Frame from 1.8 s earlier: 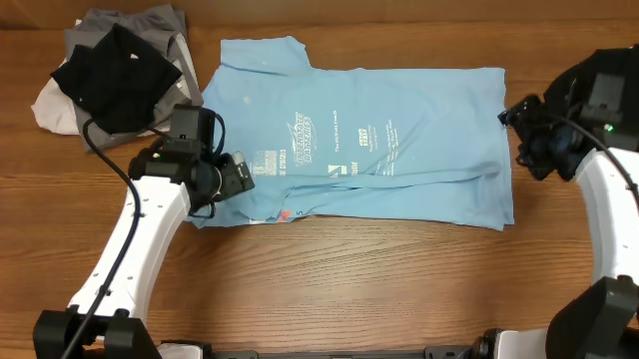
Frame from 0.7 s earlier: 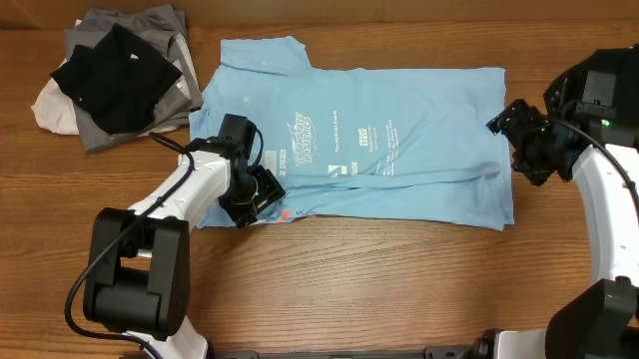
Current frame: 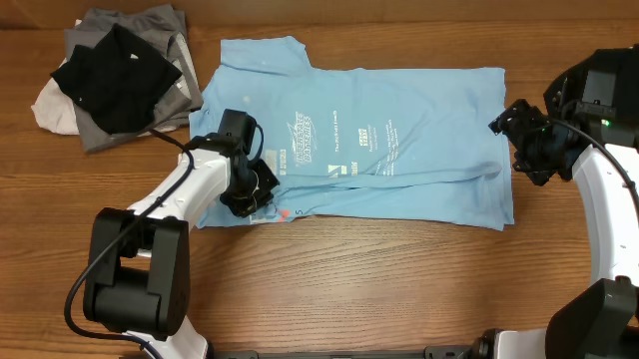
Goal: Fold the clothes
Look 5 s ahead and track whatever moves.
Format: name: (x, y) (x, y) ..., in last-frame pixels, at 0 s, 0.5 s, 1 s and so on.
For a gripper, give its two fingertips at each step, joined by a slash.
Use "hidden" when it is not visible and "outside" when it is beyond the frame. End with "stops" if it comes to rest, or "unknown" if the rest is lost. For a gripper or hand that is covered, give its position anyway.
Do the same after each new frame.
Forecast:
robot's left gripper: (268, 200)/(268, 200) (262, 172)/(276, 162) (237, 193)/(263, 178) (220, 190)/(247, 172) (228, 192)/(249, 179) (239, 173)/(239, 173) (249, 154)/(249, 154) (242, 134)/(253, 123) (231, 174)/(253, 158) (249, 190)/(276, 175) (253, 188)/(274, 176)
robot's right gripper: (490, 126)/(518, 161) (490, 127)/(518, 161) (478, 142)/(506, 174) (478, 142)/(505, 174) (478, 142)/(505, 174) (478, 142)/(506, 174) (478, 142)/(506, 173) (478, 144)/(506, 176) stops

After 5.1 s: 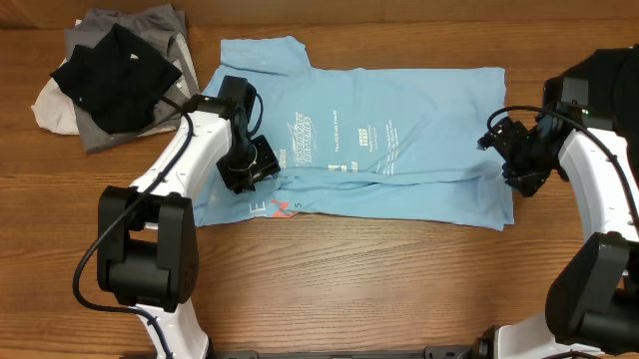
light blue T-shirt: (348, 141) (349, 141) (349, 141) (349, 141) (349, 141) (349, 141) (349, 141) (348, 142) (349, 144) (353, 148) (361, 153)
robot's left gripper: (254, 188)/(273, 176) (257, 189)/(274, 179) (268, 168)/(268, 167) (272, 129)/(275, 127) (243, 150)/(283, 129) (244, 181)/(252, 178) (244, 206)/(244, 206) (234, 215)/(234, 214) (223, 228)/(223, 228) (220, 241)/(220, 241) (213, 208)/(213, 208)
robot's right gripper: (479, 148)/(507, 180) (479, 148)/(507, 180) (479, 148)/(507, 180) (479, 148)/(508, 180) (477, 158)/(505, 189) (488, 186)/(489, 186) (480, 209)/(480, 209) (476, 215)/(476, 215) (486, 224)/(486, 224) (492, 230)/(492, 230) (514, 223)/(514, 223)

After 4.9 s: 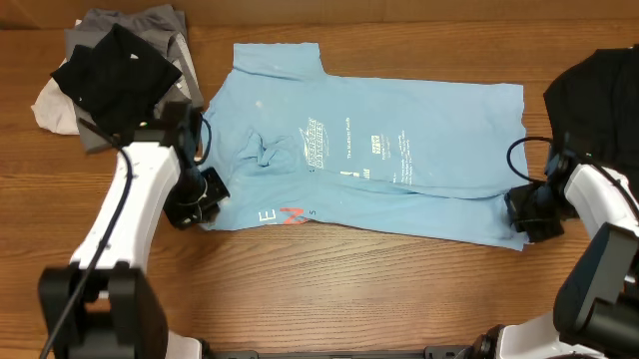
light blue T-shirt: (361, 153) (361, 153) (360, 153) (358, 154) (357, 154) (357, 154) (357, 154) (357, 154) (357, 155) (357, 163) (360, 171)
robot's left gripper: (211, 219)/(211, 219) (238, 206)/(238, 206) (228, 213)/(228, 213) (213, 226)/(213, 226) (208, 240)/(208, 240) (198, 218)/(198, 217) (249, 207)/(249, 207) (249, 211)/(249, 211) (239, 216)/(239, 216) (224, 240)/(224, 240) (218, 252)/(218, 252)
robot's right gripper: (513, 227)/(513, 227) (512, 221)/(512, 221) (511, 224)/(511, 224) (509, 229)/(509, 229) (509, 240)/(509, 240) (516, 237)/(516, 237) (491, 220)/(491, 220) (478, 211)/(478, 211) (480, 220)/(480, 220) (488, 232)/(488, 232) (504, 244)/(504, 244)

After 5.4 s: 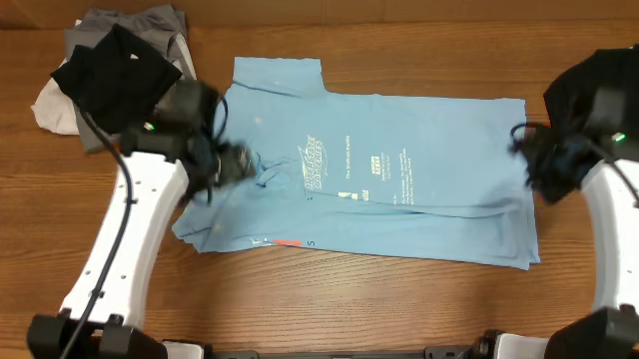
robot's left gripper: (200, 195)/(244, 176) (210, 57)/(258, 45) (221, 79)/(259, 69) (221, 72)/(251, 64) (227, 72)/(247, 67) (241, 69)/(241, 69) (246, 68)/(246, 68) stops
robot's right gripper: (510, 156)/(533, 187) (517, 80)/(549, 115) (490, 98)/(521, 128) (490, 100)/(520, 129) (489, 98)/(520, 126) (504, 83)/(543, 106) (499, 91)/(537, 110) (499, 95)/(533, 111) (506, 98)/(529, 110) (516, 106)/(518, 107) (524, 101)/(524, 101)

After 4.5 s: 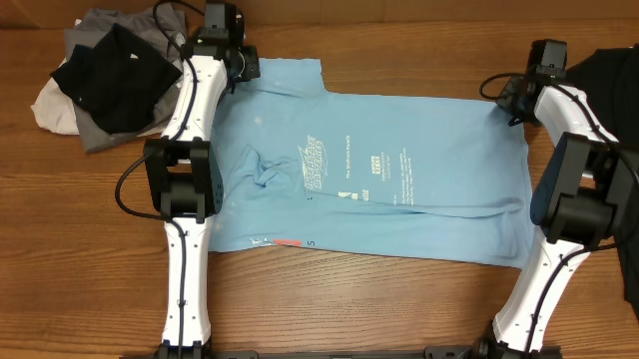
light blue T-shirt: (360, 171) (361, 171) (362, 172) (364, 177) (365, 189) (362, 197) (360, 202) (359, 207) stops
robot's left gripper: (246, 68)/(246, 68) (248, 71)/(248, 71) (246, 64)/(246, 64) (230, 89)/(230, 89) (207, 116)/(207, 116) (207, 129)/(207, 129) (204, 164)/(204, 164) (190, 192)/(191, 192) (192, 208)/(193, 208) (176, 206)/(213, 201) (243, 169)/(243, 169)
robot's right gripper: (516, 106)/(518, 107) (524, 101)/(524, 101) (524, 111)/(524, 111) (545, 117)/(545, 117) (551, 142)/(551, 142) (553, 160)/(553, 160) (552, 175)/(552, 175) (552, 200)/(552, 201) (550, 210)/(550, 211) (527, 191)/(553, 225) (514, 184)/(517, 186)

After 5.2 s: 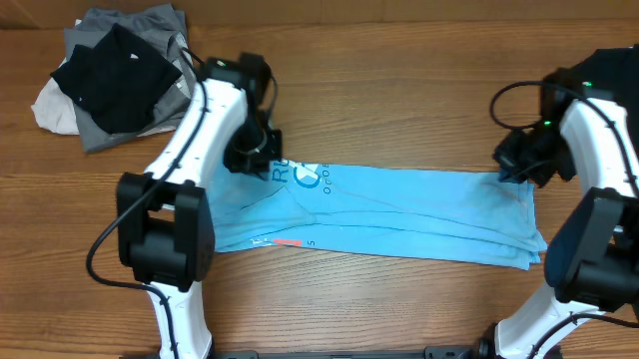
light blue T-shirt: (360, 209) (360, 209) (355, 209) (333, 206) (308, 211) (304, 212) (304, 212) (304, 212) (304, 212) (300, 212) (319, 210)
robot's left gripper: (267, 179)/(267, 179) (260, 207)/(261, 207) (241, 210)/(241, 209) (212, 215)/(212, 215) (186, 220)/(187, 220) (149, 191)/(158, 185) (125, 217)/(170, 182) (126, 216)/(171, 181) (130, 211)/(176, 178) stops
robot's right gripper: (497, 180)/(497, 180) (477, 208)/(477, 208) (478, 204)/(480, 206) (453, 183)/(457, 186) (462, 179)/(471, 186) (471, 139)/(512, 166) (518, 164)/(558, 196) (478, 189)/(510, 215) (457, 204)/(486, 230) (453, 214)/(462, 221) (481, 207)/(482, 207)

